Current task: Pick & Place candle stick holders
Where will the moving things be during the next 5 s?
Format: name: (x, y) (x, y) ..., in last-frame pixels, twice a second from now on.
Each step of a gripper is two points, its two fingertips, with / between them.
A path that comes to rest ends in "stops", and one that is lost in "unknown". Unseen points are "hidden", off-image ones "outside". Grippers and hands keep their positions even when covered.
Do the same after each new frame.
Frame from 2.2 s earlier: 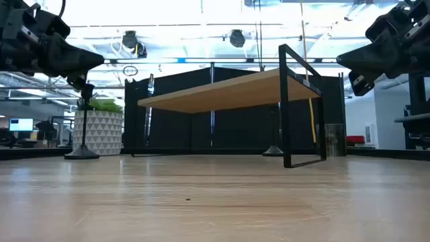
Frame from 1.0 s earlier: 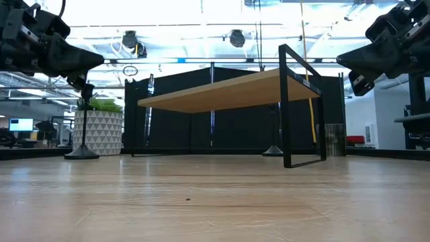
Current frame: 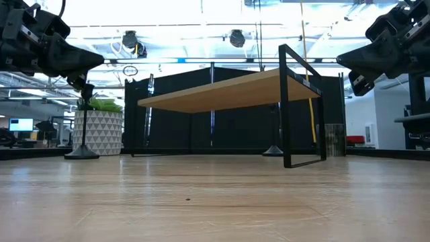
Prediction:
robot's left gripper: (102, 61)/(101, 60) (102, 61)/(101, 60) (103, 61)/(102, 60) (96, 4)/(95, 2) (104, 10)/(103, 8) (111, 32)/(112, 30) (85, 52)/(87, 50) (84, 52)/(86, 51) (82, 53)/(84, 52) (79, 56)/(91, 50) (70, 66)/(86, 63)

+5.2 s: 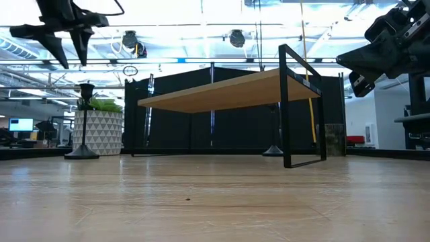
black candlestick holder: (83, 122) (83, 122) (83, 122) (83, 122) (82, 122) (70, 119) (79, 95) (109, 68) (140, 42) (171, 15) (174, 26)
robot's left gripper: (70, 70)/(86, 67) (72, 81)/(88, 80) (72, 90)/(88, 91) (74, 95)/(81, 96) (78, 96)/(80, 96) (73, 88)/(73, 88) (77, 65)/(78, 65) (91, 32)/(92, 31) (118, 3)/(118, 3) outside outside

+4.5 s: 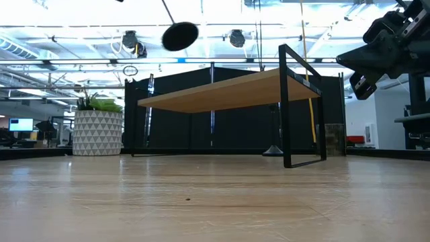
black candlestick holder: (171, 15) (174, 26) (178, 36) (178, 36) (179, 35) (186, 31) (197, 25) (208, 19) (217, 21) (225, 29) (227, 31)
robot's left gripper: outside outside (164, 11)/(165, 10) (164, 12)/(164, 12) (164, 12)/(165, 11) (171, 6)/(171, 5) (174, 0)/outside outside outside outside (204, 1)/outside
robot's right gripper: (336, 86)/(336, 86) (336, 86)/(336, 86) (336, 87)/(336, 87) (334, 56)/(334, 56) (339, 19)/(339, 19) (314, 12)/(314, 12) outside outside outside/(206, 6) (202, 7)/(206, 15) (202, 5)/(204, 10)

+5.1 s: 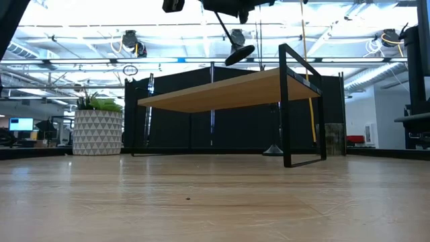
black candlestick holder: (227, 32) (230, 30) (233, 27) (232, 31) (249, 33) (266, 36) (279, 41) (282, 48) (283, 49) (287, 49) (289, 48)
robot's left gripper: (205, 2)/(205, 2) (206, 3)/(207, 2) (204, 11)/(208, 2) (196, 10)/outside (169, 9)/outside (172, 15)/(178, 5) (169, 26)/(174, 13) (156, 24)/(158, 10) (152, 28)/(154, 12) stops
robot's right gripper: (203, 6)/(204, 10) (203, 8)/(203, 9) (203, 7)/(203, 8) (205, 14)/(205, 15) (212, 18)/(213, 18) (243, 17)/(243, 18) (266, 23)/(266, 24) (268, 35)/(268, 36) (270, 35)/(271, 36) (269, 39)/(270, 41) (270, 32)/(271, 39)

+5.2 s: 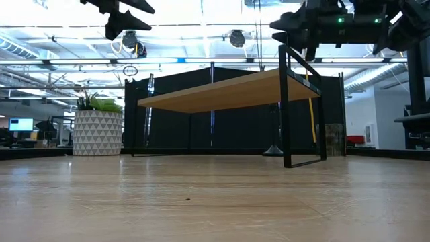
robot's right gripper: (271, 27)/(273, 37) (280, 7)/(281, 21) outside/(289, 6) (283, 34)/(293, 43) (282, 42)/(291, 51) (272, 73)/(282, 82) (272, 93)/(282, 101) (273, 94)/(283, 102) (270, 102)/(280, 110) (276, 107)/(279, 109) (280, 112)/(281, 113)

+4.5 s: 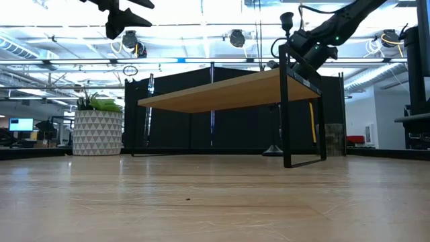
black candlestick holder: (273, 124) (273, 124) (273, 124) (274, 123) (276, 122) (277, 100) (257, 66) (236, 38) (213, 14) (188, 7) (181, 5)
robot's left gripper: (152, 25)/(154, 8) (152, 25)/(153, 8) (152, 24)/(153, 8) (152, 24)/(153, 8) (152, 21)/(152, 4) (152, 21)/(152, 3) (158, 13)/outside outside outside outside outside
robot's right gripper: (276, 107)/(279, 109) (280, 112)/(281, 113) (281, 113)/(285, 116) (286, 117)/(287, 117) (287, 109)/(287, 110) (290, 92)/(291, 92) (276, 51)/(276, 51) (262, 10)/(262, 10) outside outside outside

